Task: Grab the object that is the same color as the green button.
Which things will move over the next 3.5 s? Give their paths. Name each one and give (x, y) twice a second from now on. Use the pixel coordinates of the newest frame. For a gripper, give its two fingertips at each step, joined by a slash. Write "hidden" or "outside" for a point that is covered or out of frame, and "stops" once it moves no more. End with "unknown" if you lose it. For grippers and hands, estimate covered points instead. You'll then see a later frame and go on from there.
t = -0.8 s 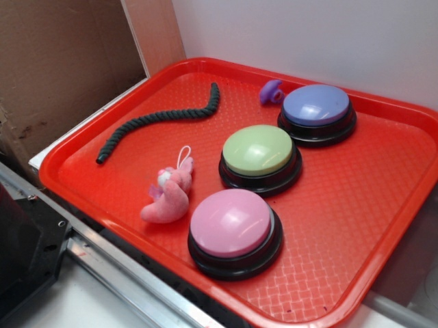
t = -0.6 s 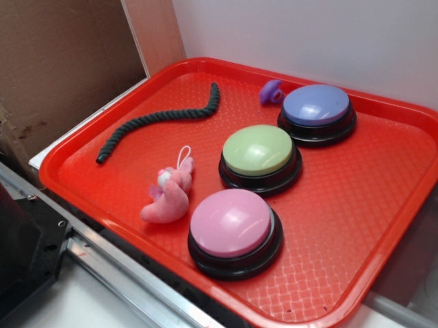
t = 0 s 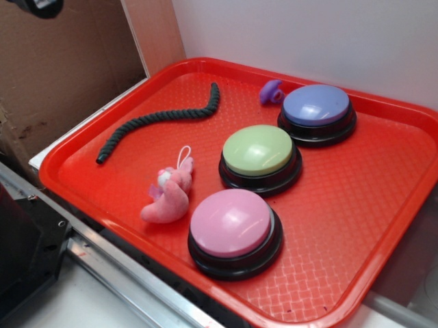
dark green rope: (160, 118) (160, 118) (160, 118) (160, 118) (159, 120) (156, 122) (142, 99) (113, 47)
robot's right gripper: outside/(51, 5) (98, 27)/(118, 43) (146, 74)/(159, 93) (167, 104)/(181, 127) (173, 113)/(183, 127) (176, 117)/(181, 123) (162, 92)/(168, 97) (124, 16)/(134, 17)

